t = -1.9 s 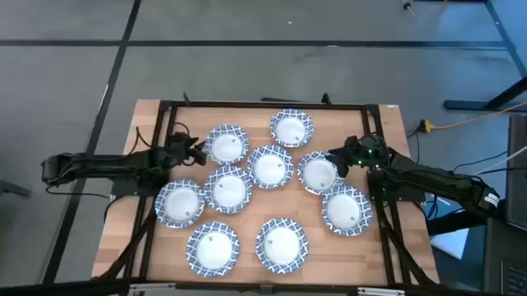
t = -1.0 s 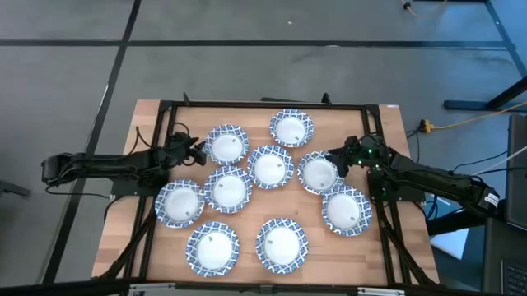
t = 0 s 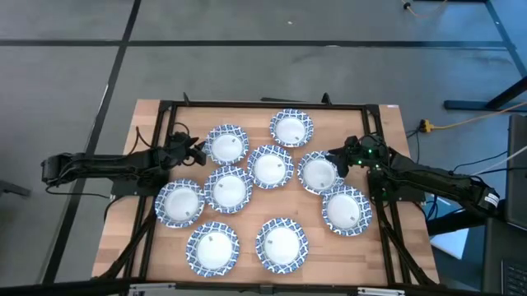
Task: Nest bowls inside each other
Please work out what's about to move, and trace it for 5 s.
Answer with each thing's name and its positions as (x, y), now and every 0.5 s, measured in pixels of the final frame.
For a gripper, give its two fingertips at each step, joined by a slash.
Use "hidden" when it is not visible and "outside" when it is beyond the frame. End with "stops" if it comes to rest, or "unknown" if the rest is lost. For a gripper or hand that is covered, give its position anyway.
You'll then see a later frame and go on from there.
blue patterned paper bowl: (320, 173) (320, 173) (320, 173) (320, 173) (320, 173) (320, 173) (320, 173) (319, 171) (312, 160) (299, 141) (283, 147)
blue patterned paper bowl: (270, 166) (270, 166) (270, 166) (270, 166) (270, 166) (270, 166) (270, 166) (270, 166) (264, 161) (259, 157) (260, 158)
robot's right gripper: (325, 156)/(328, 152) (325, 156)/(328, 151) (324, 153)/(327, 148) (325, 140)/(328, 132) (328, 137)/(334, 126) (334, 153)/(345, 147) (329, 164)/(339, 158) (331, 161)/(332, 160) (324, 146)/(324, 146) (313, 128)/(314, 128) (280, 143)/(280, 143)

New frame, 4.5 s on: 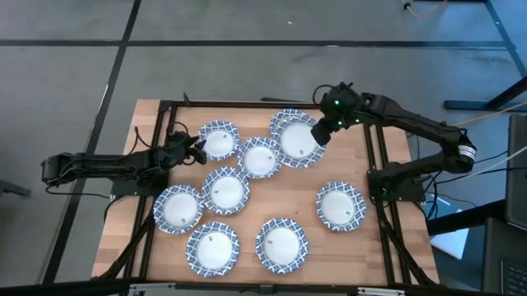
blue patterned paper bowl: (299, 141) (283, 147) (268, 153) (259, 158) (262, 159) stops
blue patterned paper bowl: (291, 127) (291, 127) (291, 127) (291, 127) (291, 127) (292, 128) (290, 127) (285, 120) (269, 138) (263, 150) (264, 154)
robot's right gripper: (313, 128)/(314, 128) (280, 143)/(280, 143) (267, 142)/(267, 142) (267, 142)/(269, 138) (286, 139)/(288, 131) (300, 150)/(299, 141) (298, 145)/(298, 142) (294, 136)/(294, 136) (278, 150)/(278, 150) (272, 162)/(272, 162) (275, 171)/(275, 166)

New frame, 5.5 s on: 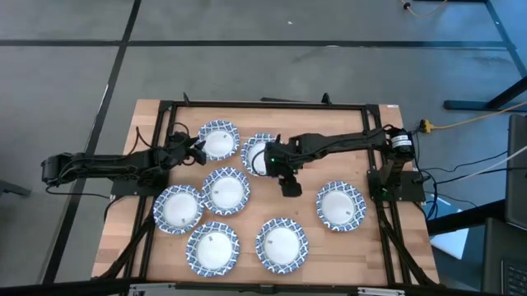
blue patterned paper bowl: (282, 245) (282, 245) (282, 245) (282, 246) (283, 247) (281, 247) (274, 222) (259, 172) (263, 145) (263, 152) (263, 154)
robot's right gripper: (280, 185)/(279, 176) (285, 204)/(282, 195) (282, 223)/(279, 213) (285, 223)/(284, 214) (286, 224)/(286, 218) (286, 222)/(286, 221) (281, 205)/(280, 205) (267, 145)/(267, 144) (276, 129)/(276, 129) (276, 137)/(276, 136) (276, 135)/(276, 133)

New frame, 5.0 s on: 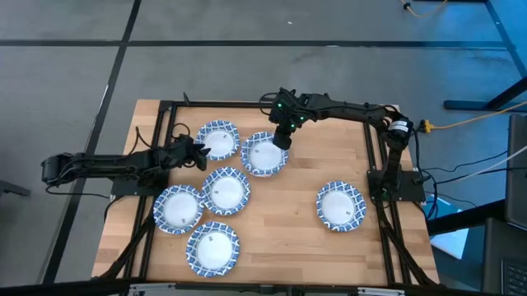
robot's right gripper: (276, 135)/(276, 133) (282, 144)/(283, 139) (292, 157)/(292, 151) (320, 172)/(321, 167) (340, 187)/(341, 181) (339, 188)/(340, 182) (335, 188)/(336, 184) (335, 191)/(336, 186) (332, 194)/(334, 183) (332, 194)/(334, 185) (334, 196)/(335, 190)

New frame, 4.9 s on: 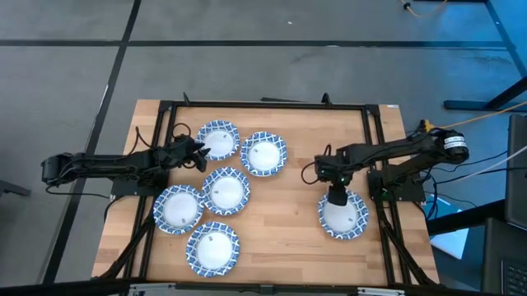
blue patterned paper bowl: (343, 215) (340, 218) (311, 193) (281, 168) (262, 154) stops
robot's left gripper: (205, 144)/(210, 149) (205, 144)/(210, 149) (205, 144)/(210, 149) (205, 144)/(210, 149) (205, 144)/(210, 149) (204, 143)/(209, 148) (214, 146)/(218, 151) (213, 141)/(220, 152) (213, 139)/(220, 151) (213, 144)/(219, 157) (213, 149)/(217, 163)
robot's right gripper: (333, 195)/(334, 188) (336, 198)/(336, 195) (317, 187)/(317, 186) (276, 137)/(276, 137) (266, 137)/(266, 137) (268, 136)/(270, 130) (273, 130)/(276, 121) (289, 123)/(293, 114) (300, 126)/(305, 118) stops

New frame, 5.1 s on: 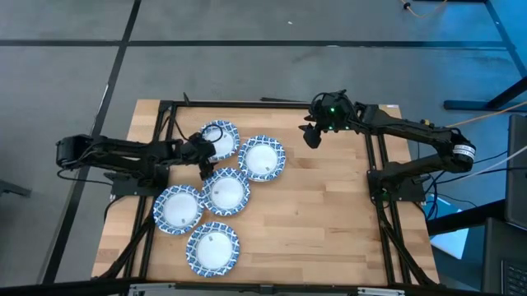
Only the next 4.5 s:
blue patterned paper bowl: (218, 140) (218, 138) (219, 137) (223, 129) (236, 132) (258, 149) (264, 152) stops
robot's left gripper: (213, 149)/(217, 162) (216, 151)/(219, 159) (216, 153)/(218, 159) (222, 150)/(222, 150) (239, 142)/(239, 142) (252, 163)/(252, 163) (264, 167)/(264, 170) (266, 159)/(268, 165) (265, 159)/(268, 171) (246, 173)/(247, 185)
robot's right gripper: (300, 127)/(305, 119) (300, 127)/(305, 119) (302, 129)/(307, 121) (301, 129)/(306, 122) (301, 129)/(306, 122) (301, 130)/(306, 122) (305, 134)/(310, 127) stops

